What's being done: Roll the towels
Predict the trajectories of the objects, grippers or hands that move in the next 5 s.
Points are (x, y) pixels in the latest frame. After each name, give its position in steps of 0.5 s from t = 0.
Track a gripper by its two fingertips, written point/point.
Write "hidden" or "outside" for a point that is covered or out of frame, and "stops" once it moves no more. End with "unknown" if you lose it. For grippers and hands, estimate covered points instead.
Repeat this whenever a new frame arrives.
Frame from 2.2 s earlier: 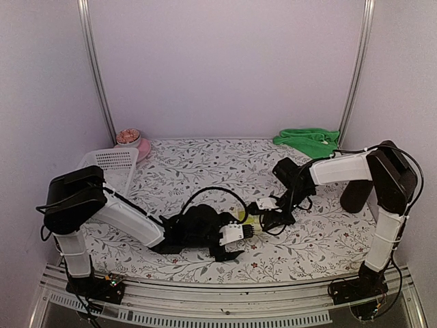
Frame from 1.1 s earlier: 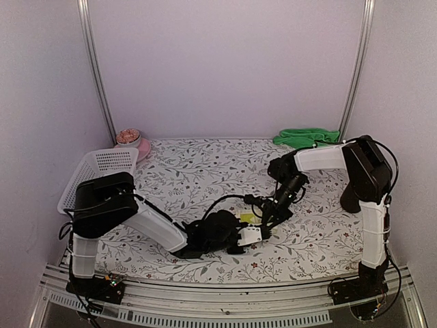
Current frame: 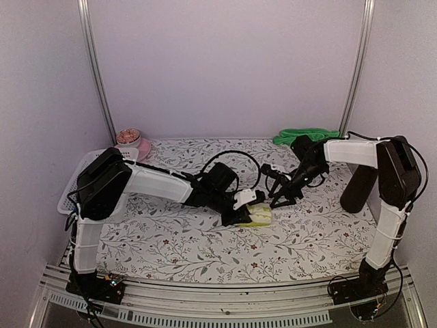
yellow and white rolled towel: (253, 215) (252, 214) (251, 214) (249, 214) (245, 212) (242, 211) (243, 216) (245, 219) (247, 220) stops
robot's left gripper: (249, 217)/(249, 221) (247, 215)/(247, 219) (246, 215)/(247, 218) (246, 214)/(246, 218) (232, 202)/(239, 214) (205, 176)/(225, 182) (213, 211)/(233, 204) (229, 222)/(244, 208) (241, 227)/(249, 214) (244, 225)/(248, 214) (245, 225)/(249, 212)
robot's right gripper: (271, 206)/(269, 197) (275, 218)/(273, 204) (261, 220)/(260, 205) (258, 221)/(258, 213) (254, 215)/(254, 213) (247, 214)/(247, 213) (247, 220)/(247, 219) (251, 221)/(251, 220) stops

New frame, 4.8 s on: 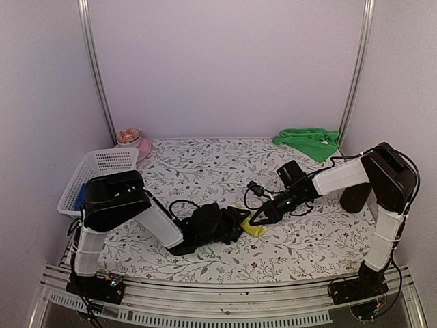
yellow and white rolled towel: (248, 222) (249, 224) (249, 225) (220, 194) (167, 166) (120, 165) (113, 168) (114, 181) (113, 195) (110, 199) (109, 198)
robot's left gripper: (245, 225)/(249, 212) (245, 225)/(247, 215) (246, 222)/(247, 219) (225, 197)/(227, 195) (151, 143)/(153, 141) (121, 161)/(123, 159) (111, 163)/(113, 161) (116, 178)/(118, 176) (117, 194)/(119, 192) (113, 200)/(115, 199) (109, 199)/(115, 196)
robot's right gripper: (250, 224)/(251, 223) (255, 224)/(256, 224) (255, 226)/(255, 226) (269, 188)/(271, 184) (269, 191)/(271, 185) (267, 193)/(267, 182) stops

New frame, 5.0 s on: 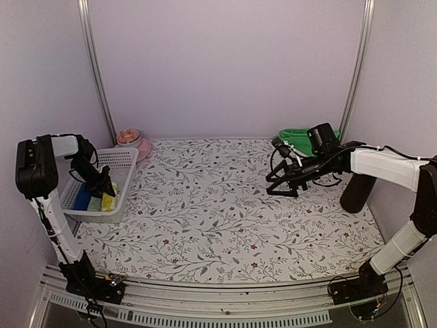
robot's left gripper: (109, 199)/(115, 196) (109, 194)/(115, 192) (120, 195)/(124, 194) (117, 202)/(124, 201) (104, 199)/(125, 196) (100, 187)/(122, 183) (96, 161)/(118, 156) (136, 130)/(163, 135) (177, 154)/(202, 162) (199, 174)/(223, 186) (208, 185)/(231, 200)
robot's right gripper: (268, 192)/(267, 180) (266, 194)/(265, 181) (265, 195)/(263, 182) (264, 195)/(263, 182) (264, 196)/(262, 182) (264, 196)/(262, 182) (264, 192)/(266, 177) (286, 145)/(302, 136) (311, 139)/(328, 138) (309, 155)/(326, 153) (302, 160)/(318, 158)

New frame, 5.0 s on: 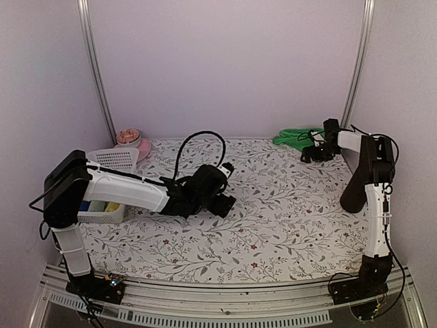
green towel: (309, 142) (302, 147) (270, 178) (262, 183) (258, 185) (258, 185) (258, 185) (256, 183) (254, 180) (250, 177) (246, 176)
robot's left gripper: (208, 185)/(231, 200) (198, 189)/(221, 204) (184, 184)/(209, 194) (203, 191)/(224, 209) (221, 202)/(229, 226) (224, 201)/(225, 223) (228, 208)/(227, 218) (218, 214)/(218, 214) (212, 204)/(212, 204) (206, 203)/(206, 203) (169, 174)/(169, 174)
robot's right gripper: (301, 160)/(317, 158) (285, 169)/(297, 167) (229, 220)/(232, 210) (257, 168)/(265, 157) (265, 167)/(273, 158) (264, 166)/(272, 157) (264, 165)/(272, 156) (265, 169)/(275, 157) (261, 195)/(269, 180) (272, 179)/(272, 178) (308, 171)/(312, 167)

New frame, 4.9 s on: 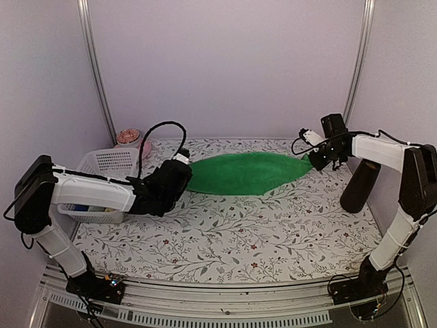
green towel: (246, 174) (247, 184) (247, 184) (247, 184) (247, 184) (247, 184) (247, 184) (247, 184) (249, 181) (248, 182) (245, 185)
robot's left gripper: (169, 173)/(169, 173) (171, 178)/(171, 178) (175, 183)/(175, 183) (177, 186)/(177, 186) (178, 187)/(178, 187) (178, 187)/(178, 187) (179, 188)/(179, 188) (180, 188)/(180, 188) (180, 184)/(180, 184) (154, 129)/(154, 129) (148, 135)/(148, 135)
robot's right gripper: (310, 161)/(312, 159) (300, 166)/(308, 156) (298, 195)/(304, 184) (298, 190)/(301, 183) (298, 188)/(299, 185) (299, 188)/(302, 179) (298, 190)/(301, 182) (298, 188)/(300, 183) (302, 172)/(302, 172) (347, 95)/(347, 95) (323, 122)/(324, 122)

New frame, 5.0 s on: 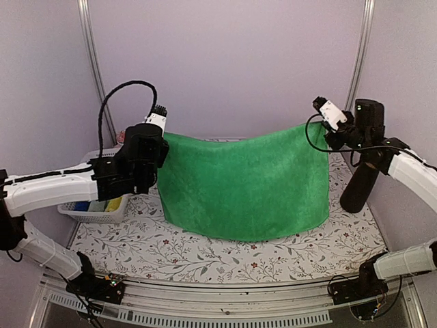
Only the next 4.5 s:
green towel: (245, 185) (232, 185) (229, 179) (229, 187) (229, 191) stops
robot's left gripper: (148, 135)/(148, 135) (162, 154)/(162, 154) (161, 151)/(161, 151) (158, 159)/(158, 159) (159, 177)/(159, 177) (158, 185)/(158, 185) (156, 189)/(156, 189) (155, 192)/(155, 192) (154, 196)/(154, 197) (147, 192)/(157, 205)
robot's right gripper: (323, 122)/(324, 122) (297, 150)/(298, 150) (294, 147)/(294, 147) (301, 160)/(301, 160) (302, 181)/(303, 181) (302, 191)/(302, 191) (303, 194)/(303, 193) (305, 199)/(305, 198) (305, 203)/(305, 201) (304, 200)/(306, 188)

